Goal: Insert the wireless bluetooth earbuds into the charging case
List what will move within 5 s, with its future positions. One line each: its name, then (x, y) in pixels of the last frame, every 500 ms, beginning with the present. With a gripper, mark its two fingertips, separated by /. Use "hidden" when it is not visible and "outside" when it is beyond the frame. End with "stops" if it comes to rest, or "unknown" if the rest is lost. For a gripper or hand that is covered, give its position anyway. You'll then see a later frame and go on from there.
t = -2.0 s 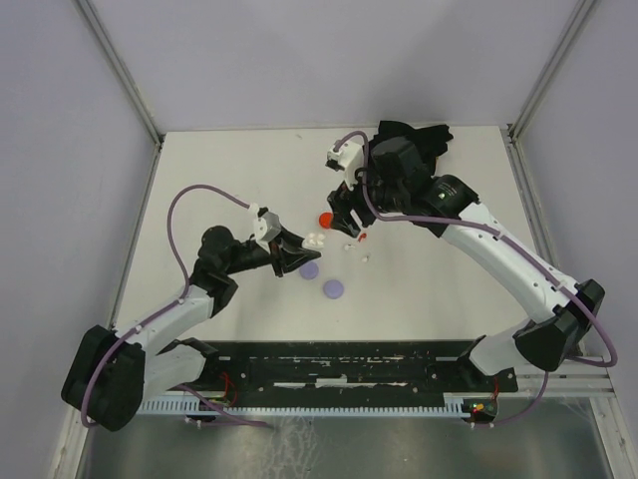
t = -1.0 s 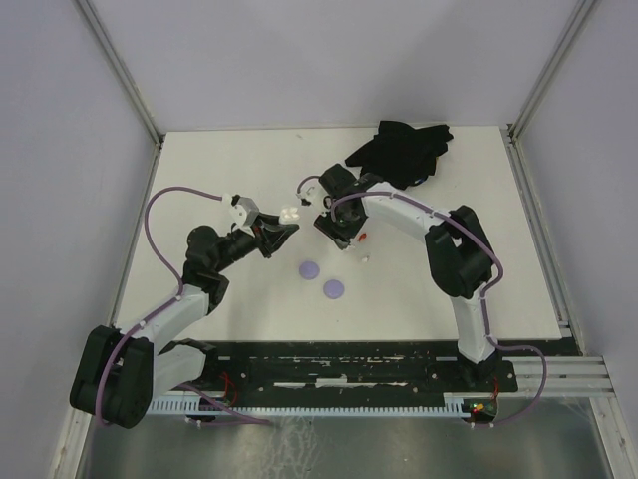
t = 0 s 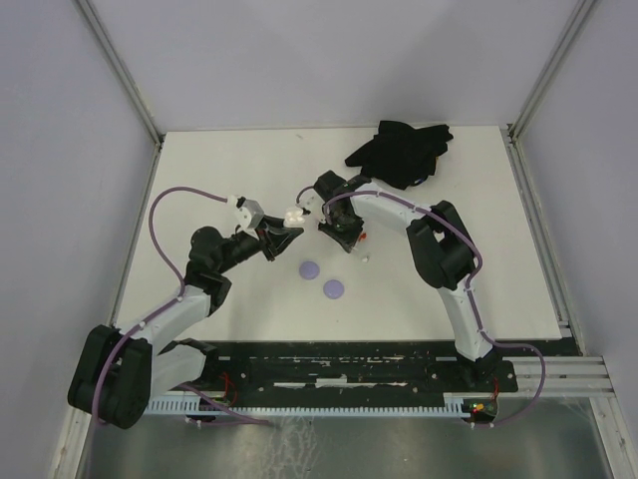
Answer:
white charging case: (294, 217) (292, 216) (294, 215) (298, 214) (298, 214) (299, 214) (298, 213) (298, 210) (298, 207) (296, 204) (294, 204)
robot's left gripper: (298, 222)/(302, 227) (297, 220)/(301, 225) (301, 220)/(305, 226) (307, 217)/(310, 223) (307, 214)/(311, 221) (307, 213)/(311, 219) (308, 213)/(312, 219) (309, 212)/(313, 218) (307, 208)/(311, 214) (302, 206)/(307, 211) (298, 206)/(303, 210)
robot's right gripper: (349, 249)/(352, 246) (352, 228)/(355, 226) (342, 204)/(346, 202) (318, 202)/(322, 199) (299, 209)/(302, 207) (297, 208)/(301, 205) (296, 208)/(300, 206) (296, 210)/(301, 208) (292, 217)/(309, 207) (330, 207)/(356, 199) (355, 244)/(378, 235)

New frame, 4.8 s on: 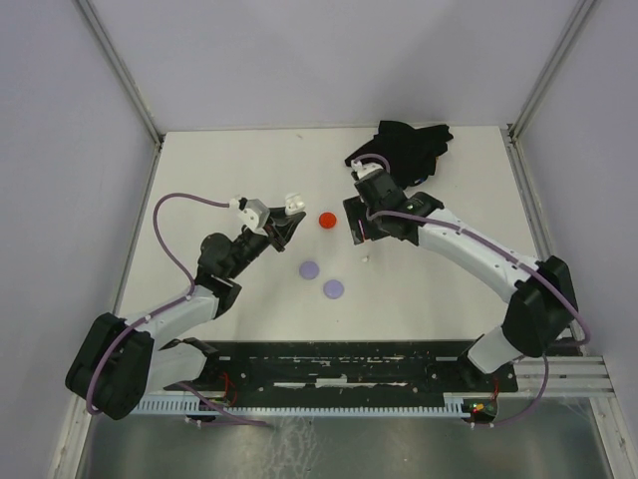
robot's right gripper: (356, 234)/(380, 227) (348, 255)/(368, 245) (348, 258)/(366, 249) (352, 266)/(369, 258) (360, 267)/(373, 259) (360, 263)/(366, 258) (363, 261)/(365, 258) (358, 234)/(362, 231) (348, 200)/(352, 198) (319, 201)/(323, 200) (305, 201)/(309, 199)

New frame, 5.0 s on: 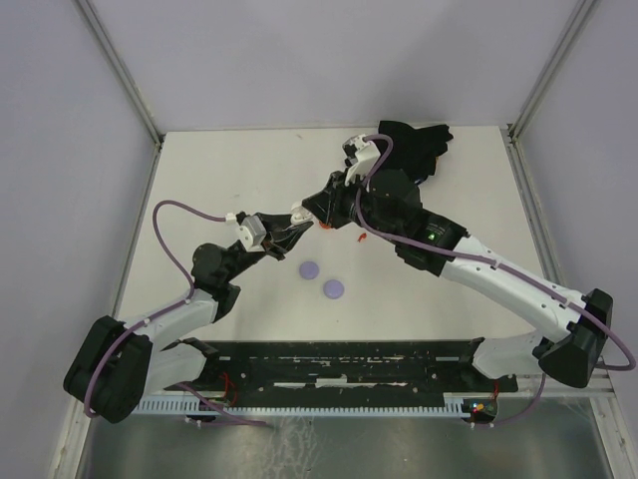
white charging case: (301, 213) (300, 213) (299, 213) (305, 221) (308, 225) (310, 223) (309, 223) (302, 250) (298, 282) (297, 288) (297, 288)
robot's left gripper: (308, 213)/(312, 219) (308, 213)/(312, 219) (308, 213)/(312, 219) (311, 218)/(314, 224) (316, 223)/(319, 230) (318, 221)/(321, 228) (318, 220)/(321, 225) (304, 264)/(309, 264) (297, 299)/(304, 297) (282, 293)/(298, 289) (280, 243)/(300, 242)
robot's right gripper: (305, 200)/(309, 199) (302, 206)/(306, 205) (298, 209)/(312, 204) (311, 204)/(334, 188) (298, 227)/(311, 208) (303, 236)/(313, 214) (324, 235)/(342, 212) (354, 254)/(379, 237) (358, 255)/(385, 240) (361, 258)/(388, 243) (368, 249)/(398, 235)

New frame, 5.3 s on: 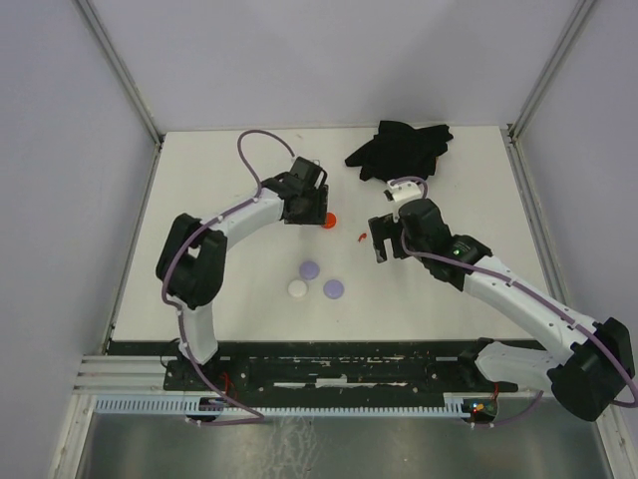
red charging case: (327, 220) (326, 219) (322, 220) (319, 225) (318, 227) (326, 222) (332, 231) (334, 231) (332, 223) (330, 214) (328, 209)
robot's left gripper: (302, 222)/(323, 223) (313, 220)/(334, 221) (315, 220)/(331, 222) (309, 222)/(321, 232) (313, 217)/(319, 234) (323, 212)/(325, 231) (331, 218)/(331, 237) (332, 221)/(332, 240) (321, 218)/(329, 243) (315, 209)/(327, 229) (327, 214)/(331, 225)
robot's right gripper: (376, 243)/(408, 232) (377, 244)/(409, 234) (378, 244)/(410, 234) (369, 241)/(398, 231) (348, 223)/(372, 213) (332, 222)/(352, 214) (328, 227)/(338, 221) (333, 227)/(335, 225) (342, 216)/(344, 214) (336, 211)/(338, 209) (333, 205)/(334, 203)

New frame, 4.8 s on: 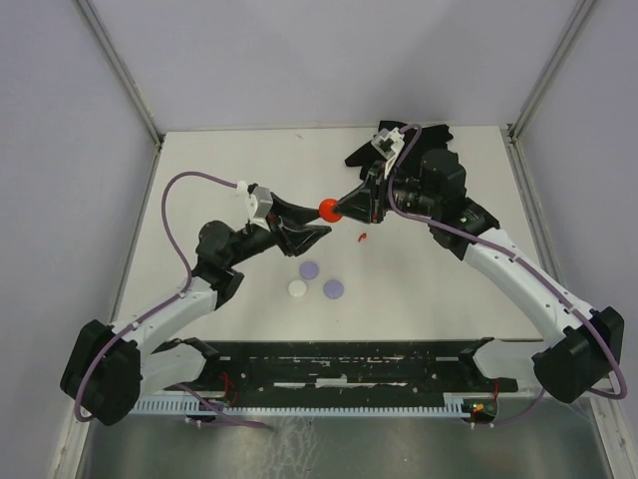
red charging case: (329, 210) (326, 208) (325, 207) (324, 209) (324, 211) (325, 212) (326, 215) (324, 216) (320, 210) (315, 204) (312, 200)
robot's left gripper: (324, 213)/(331, 227) (332, 218)/(334, 227) (335, 217)/(336, 225) (334, 215)/(335, 228) (333, 213)/(334, 224) (334, 214)/(335, 220) (333, 216)/(334, 223) (334, 218)/(335, 226) (333, 222)/(334, 230) (327, 214)/(330, 220) (313, 203)/(319, 207)
robot's right gripper: (334, 207)/(336, 205) (332, 206)/(333, 203) (331, 205)/(332, 202) (331, 206)/(332, 202) (331, 209)/(332, 206) (331, 210)/(332, 207) (333, 220)/(337, 206) (332, 220)/(339, 203) (331, 208)/(341, 193) (335, 198)/(353, 184) (355, 217)/(378, 210)

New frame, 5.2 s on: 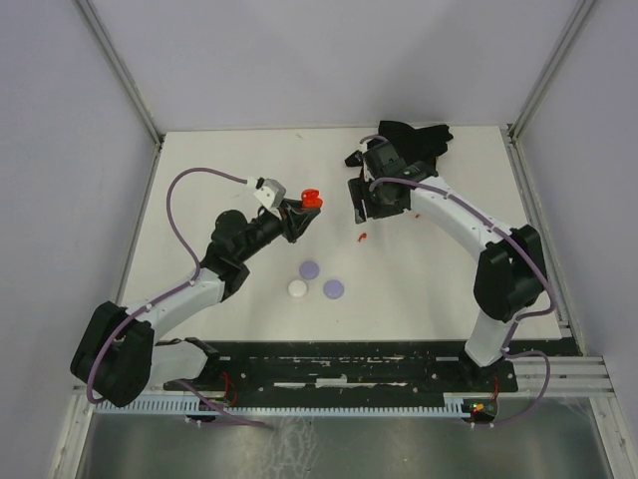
red earbud: (362, 237) (362, 237) (362, 236) (362, 235) (365, 235) (366, 236) (366, 233) (362, 205) (340, 197) (323, 195) (316, 199)
robot's right gripper: (358, 220)/(381, 215) (360, 233)/(379, 233) (358, 235)/(370, 236) (360, 232)/(370, 232) (365, 233)/(373, 233) (362, 233)/(370, 232) (367, 234)/(369, 234) (363, 194)/(365, 194) (337, 190)/(338, 190) (323, 186)/(324, 185) (315, 194)/(316, 193)

